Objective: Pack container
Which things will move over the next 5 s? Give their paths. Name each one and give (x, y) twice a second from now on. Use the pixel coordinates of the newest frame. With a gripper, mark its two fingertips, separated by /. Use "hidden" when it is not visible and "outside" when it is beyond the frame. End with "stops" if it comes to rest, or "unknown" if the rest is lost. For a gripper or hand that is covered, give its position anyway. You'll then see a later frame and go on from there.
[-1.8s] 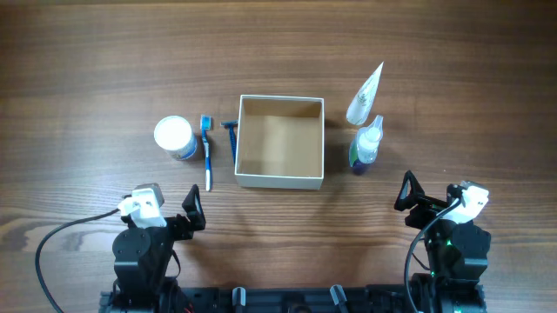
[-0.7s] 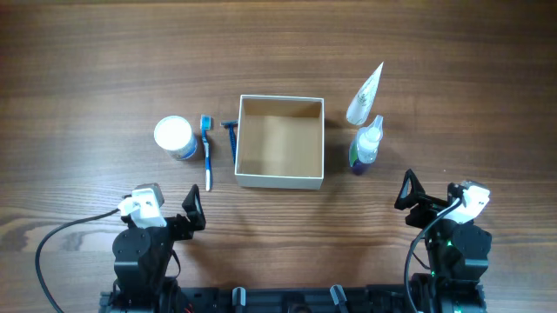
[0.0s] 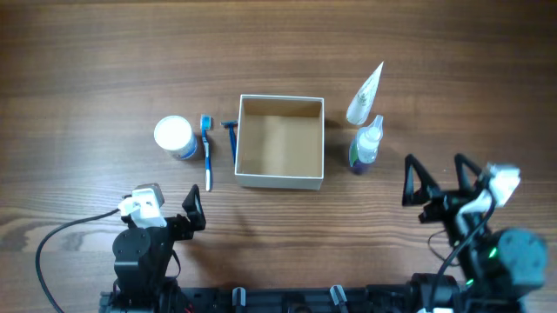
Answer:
white squeeze tube: (365, 96) (365, 96) (365, 96) (365, 96) (368, 82) (373, 59) (342, 78) (302, 108) stops
robot's right gripper: (410, 153)/(456, 152) (392, 61)/(429, 60) (336, 68)/(381, 66) (348, 77)/(384, 88) (370, 85)/(371, 85) (383, 57)/(384, 57) (341, 74)/(342, 74) (309, 94)/(311, 94) (309, 87)/(311, 87) (299, 91)/(331, 87) (382, 95)/(425, 104)

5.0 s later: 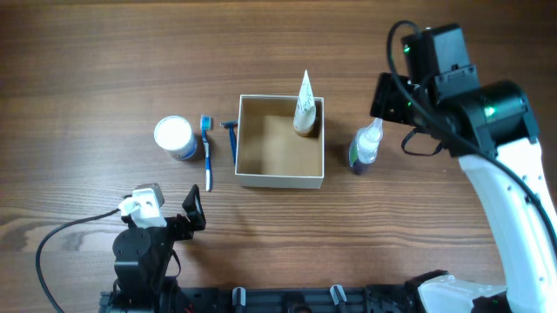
clear pump bottle: (366, 146) (366, 146) (366, 149) (367, 151) (366, 136) (329, 139) (300, 143) (301, 147) stops
robot's left gripper: (154, 192)/(196, 187) (154, 192)/(196, 187) (154, 192)/(196, 187) (154, 192)/(196, 187) (154, 192)/(196, 187) (154, 192)/(196, 187) (154, 192)/(196, 187) (154, 192)/(196, 187) (154, 192)/(196, 187) (154, 192)/(196, 187) (160, 176)/(200, 175)
robot's right gripper: (382, 95)/(425, 104) (361, 128)/(399, 133) (358, 140)/(383, 143) (362, 140)/(377, 142) (367, 133)/(384, 132) (312, 133)/(329, 130) (300, 134)/(316, 131) (298, 134)/(323, 131) (322, 123)/(366, 122) (433, 106)/(482, 128) (420, 102)/(468, 124)

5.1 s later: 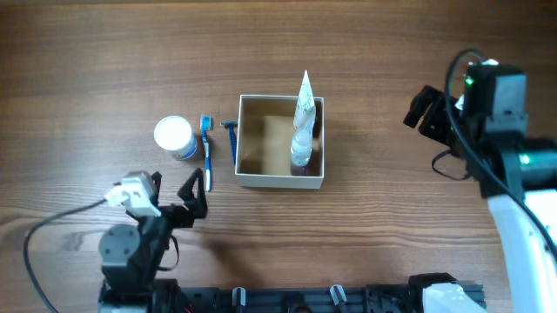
round white jar: (176, 137) (176, 137) (176, 137) (177, 140) (178, 143) (178, 145) (208, 101) (261, 118) (263, 128) (271, 130) (275, 131)
robot's left gripper: (160, 173)/(199, 170) (146, 121)/(190, 107) (143, 124)/(186, 109) (145, 133)/(183, 119) (162, 135)/(195, 125) (162, 142)/(193, 133) (196, 92)/(233, 90) (245, 106)/(280, 107) (250, 120)/(282, 122) (259, 117)/(290, 120) (257, 118)/(296, 121)
robot's right gripper: (415, 102)/(463, 123) (399, 112)/(447, 119) (395, 120)/(443, 114) stops

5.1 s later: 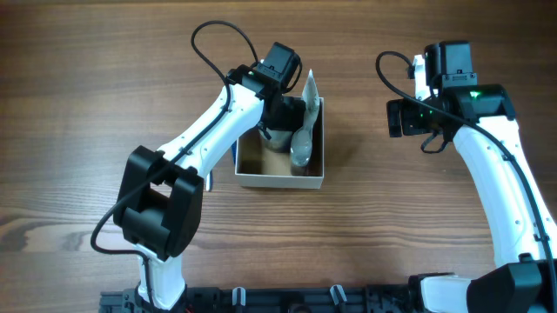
blue and white toothbrush: (207, 152) (207, 152) (207, 152) (207, 152) (205, 153) (199, 158) (223, 136) (243, 123) (246, 131) (252, 139) (252, 139)
robot's left gripper: (256, 119)/(296, 122) (248, 100)/(293, 105) (164, 115)/(211, 106) (183, 147)/(210, 142) (195, 144)/(211, 141) (202, 147)/(202, 147) (214, 110)/(214, 110) (256, 106)/(257, 106) (250, 112)/(250, 112) (244, 111)/(257, 110) (193, 105)/(225, 96)

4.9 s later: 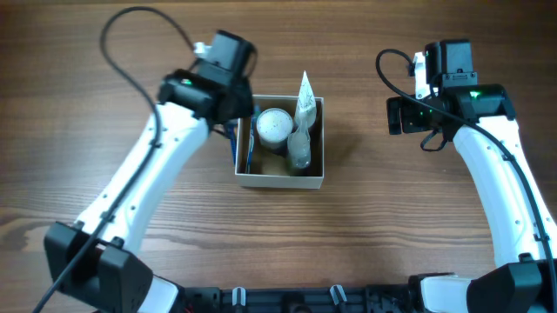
white squeeze tube: (305, 106) (305, 106) (311, 107) (317, 108) stops
clear pump bottle: (299, 149) (299, 149) (306, 150) (312, 152) stops
round white jar: (275, 130) (275, 130) (280, 131) (286, 133) stops
blue and white toothbrush: (252, 139) (252, 139) (257, 142) (263, 144) stops
blue razor: (231, 141) (231, 141) (232, 142) (232, 143) (233, 143) (233, 143) (220, 149) (257, 123) (266, 135) (260, 146) (260, 148)
open white cardboard box: (280, 142) (280, 142) (287, 143) (294, 145) stops
robot's left gripper: (209, 105)/(240, 99) (199, 124)/(224, 114) (218, 133)/(241, 126) (223, 141)/(242, 137) (230, 141)/(236, 139) (230, 141)/(234, 140) (221, 148)/(222, 148) (257, 113)/(258, 113) (266, 126)/(267, 126) (237, 124)/(280, 125) (107, 95)/(155, 70)

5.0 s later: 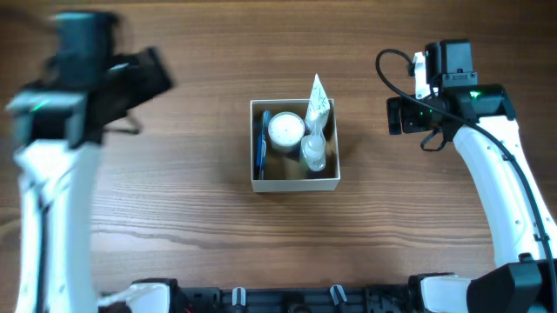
robot's left gripper: (107, 95)/(155, 70) (78, 113)/(125, 82) (78, 113)/(125, 82) (78, 113)/(125, 81) (78, 113)/(125, 82) (79, 113)/(126, 81) (79, 113)/(126, 81) (79, 113)/(126, 81) (79, 113)/(126, 81) (90, 105)/(139, 78) (129, 188)/(170, 168)
robot's right gripper: (395, 117)/(443, 110) (395, 117)/(443, 110) (399, 116)/(448, 106) (441, 121)/(508, 105) (432, 151)/(498, 137) (406, 186)/(459, 183) (393, 189)/(440, 186) (387, 192)/(433, 189) stops

